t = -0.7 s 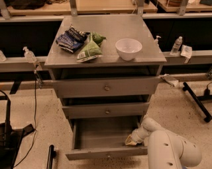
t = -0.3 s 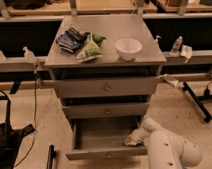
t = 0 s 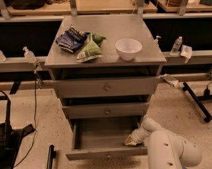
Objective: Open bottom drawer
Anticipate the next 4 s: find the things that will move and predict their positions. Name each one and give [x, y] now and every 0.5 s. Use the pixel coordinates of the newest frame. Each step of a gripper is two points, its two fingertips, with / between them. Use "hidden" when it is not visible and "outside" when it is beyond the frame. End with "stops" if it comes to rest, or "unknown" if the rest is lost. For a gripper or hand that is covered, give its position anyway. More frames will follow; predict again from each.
robot gripper: [125, 143]/[126, 145] [125, 143]/[126, 144] [125, 137]/[126, 146] [125, 132]/[126, 147] [125, 133]/[126, 147] [125, 133]/[126, 147] [127, 132]/[128, 147] [130, 131]/[130, 147] [132, 130]/[133, 147]

